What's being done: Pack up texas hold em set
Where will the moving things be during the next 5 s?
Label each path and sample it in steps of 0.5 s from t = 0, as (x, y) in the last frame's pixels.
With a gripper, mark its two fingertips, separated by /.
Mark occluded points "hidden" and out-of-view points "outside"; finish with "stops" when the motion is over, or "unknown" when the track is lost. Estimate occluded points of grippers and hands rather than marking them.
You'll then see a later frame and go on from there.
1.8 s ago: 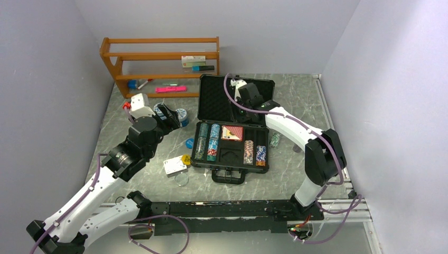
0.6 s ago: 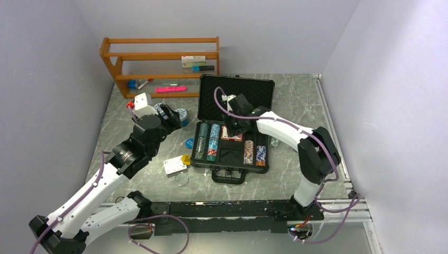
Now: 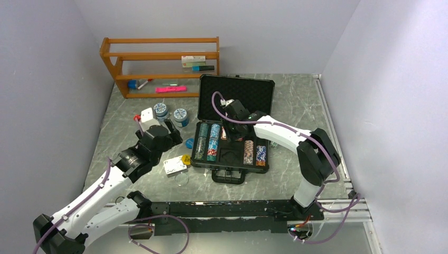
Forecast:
blue card deck: (174, 166) (174, 166) (174, 166) (174, 166) (174, 166) (174, 166) (174, 166) (170, 161) (188, 156) (217, 151) (231, 153)
robot's left gripper: (160, 138)/(178, 131) (158, 158)/(177, 149) (144, 158)/(158, 141) (92, 144)/(101, 123) (70, 145)/(82, 126) (75, 143)/(88, 125) (78, 142)/(90, 124) (79, 144)/(92, 126) (77, 144)/(90, 126) (83, 143)/(97, 125) (122, 127)/(143, 118)
robot's right gripper: (228, 139)/(233, 136) (217, 135)/(226, 132) (194, 151)/(206, 142) (163, 158)/(170, 144) (163, 178)/(164, 162) (170, 177)/(169, 161) (169, 175)/(169, 161) (158, 167)/(159, 153) (168, 158)/(170, 142) (211, 149)/(216, 135) (222, 155)/(228, 142)

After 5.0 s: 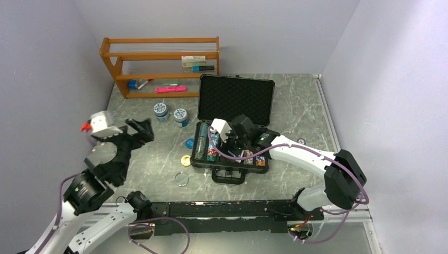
robot's left gripper: (127, 125)/(149, 118) (143, 119)/(166, 118) (140, 119)/(163, 117) (138, 120)/(161, 117) (137, 120)/(160, 117) (137, 120)/(160, 117) (139, 124)/(161, 119) (139, 129)/(160, 122) (139, 134)/(159, 126) (146, 134)/(166, 128) (152, 136)/(171, 129)
robot's right gripper: (222, 156)/(228, 143) (223, 161)/(227, 148) (220, 161)/(223, 148) (222, 159)/(225, 146) (221, 161)/(223, 148) (219, 161)/(223, 146) (216, 142)/(230, 135) (218, 149)/(232, 146) (220, 148)/(232, 146) (220, 150)/(233, 146) (222, 153)/(233, 150)

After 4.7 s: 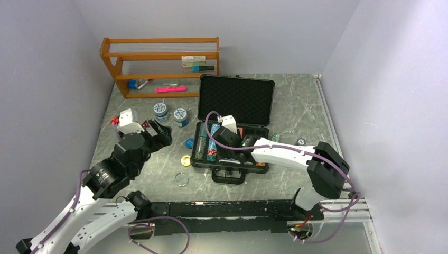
green chip stack: (275, 140) hidden hidden hidden (275, 140) (275, 140) (275, 140) (275, 141) (276, 139) (271, 133) (257, 130)
robot's left gripper: (150, 134)/(170, 127) (154, 136)/(174, 130) (166, 135)/(185, 131) (167, 131)/(186, 128) (169, 122)/(188, 122) (165, 122)/(185, 123) (163, 123)/(184, 123) (162, 124)/(182, 124) (161, 124)/(181, 124) (160, 124)/(181, 124) (160, 120)/(180, 119)
robot's right gripper: (222, 152)/(233, 148) (222, 153)/(232, 150) (228, 152)/(239, 151) (256, 122)/(274, 127) (269, 135)/(280, 138) (269, 135)/(277, 138) (273, 130)/(283, 134) (273, 136)/(283, 139) (273, 139)/(281, 142) (271, 125)/(279, 128) (250, 123)/(258, 124)

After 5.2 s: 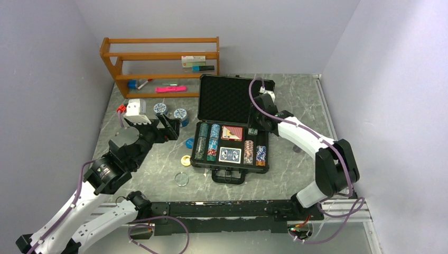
robot's left gripper: (159, 119)/(180, 118) (156, 120)/(177, 118) (155, 122)/(176, 120) (154, 123)/(175, 121) (153, 123)/(174, 121) (153, 123)/(174, 121) (153, 124)/(174, 122) (151, 125)/(172, 122) (152, 125)/(173, 123) (155, 126)/(176, 124) (161, 125)/(182, 125)
robot's right gripper: (249, 124)/(257, 125) (246, 131)/(254, 132) (243, 132)/(251, 133) (246, 133)/(254, 134) (245, 131)/(258, 133) (250, 129)/(257, 130) (249, 132)/(253, 132) (279, 121)/(295, 130) (293, 133)/(309, 144) (294, 138)/(306, 145) (295, 135)/(302, 140)

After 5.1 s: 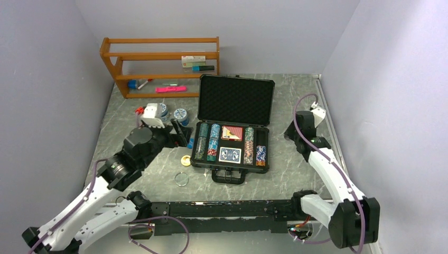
purple chip stack: hidden (253, 135) (230, 159) (230, 159) (230, 158) (239, 144) (259, 125) (262, 129) (264, 134) stops
robot's left gripper: (173, 126)/(193, 128) (210, 134)/(224, 141) (222, 147)/(230, 155) (227, 157)/(232, 165) (228, 159)/(231, 165) (232, 153)/(237, 156) (255, 131)/(262, 131) (260, 139)/(267, 139) (259, 140)/(267, 140) stops
robot's right gripper: (290, 129)/(298, 134) (255, 130)/(261, 131) (230, 153)/(234, 151) (228, 154)/(231, 151) (227, 151)/(232, 146) (245, 122)/(258, 125) (277, 125)/(292, 135) (284, 126)/(298, 137) stops

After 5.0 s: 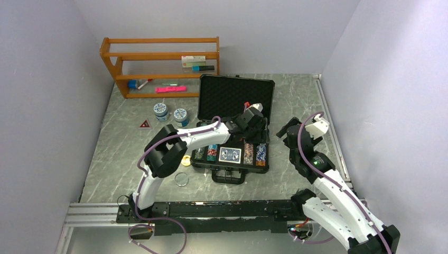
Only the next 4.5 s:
robot's left gripper: (258, 142)/(270, 142) (253, 136)/(264, 137) (234, 107)/(247, 106) (195, 106)/(212, 104) (179, 109)/(197, 105) (140, 105)/(160, 95) (121, 117)/(141, 104) (122, 119)/(142, 106) (122, 119)/(142, 106) (118, 121)/(137, 108)
robot's right gripper: (285, 127)/(300, 138) (274, 132)/(288, 138) (266, 136)/(272, 138) (262, 142)/(267, 143) (234, 133)/(241, 133) (184, 165)/(195, 160) (173, 185)/(186, 175) (175, 186)/(188, 175) (176, 183)/(186, 175) (177, 168)/(188, 161)

